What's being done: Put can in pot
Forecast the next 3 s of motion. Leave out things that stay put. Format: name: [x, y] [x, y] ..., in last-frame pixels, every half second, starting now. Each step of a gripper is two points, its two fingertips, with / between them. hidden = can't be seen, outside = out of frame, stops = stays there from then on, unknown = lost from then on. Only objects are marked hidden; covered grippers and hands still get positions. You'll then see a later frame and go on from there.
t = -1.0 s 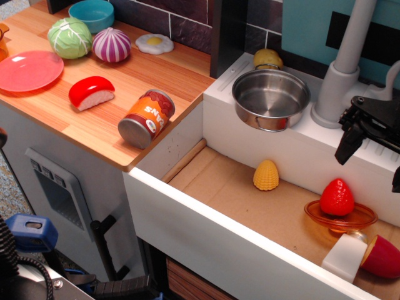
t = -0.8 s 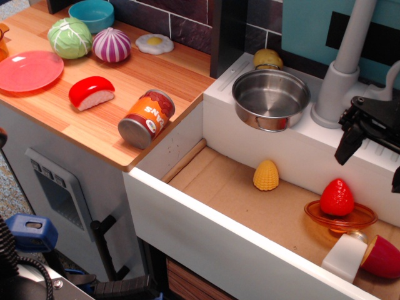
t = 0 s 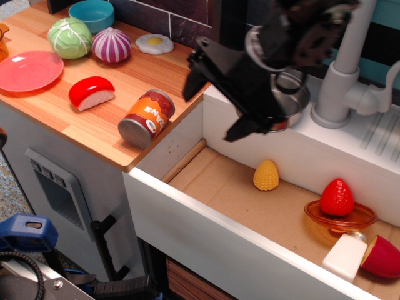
can of beans: [146, 119] [146, 119] [146, 119] [146, 119] [143, 122] [191, 87] [239, 51]
black robot gripper: [186, 101]/[226, 140] [130, 81]/[167, 119] [129, 84]/[168, 115] [124, 100]/[161, 126] [121, 123]/[157, 144] [172, 87]/[202, 108] [222, 50]/[246, 71]

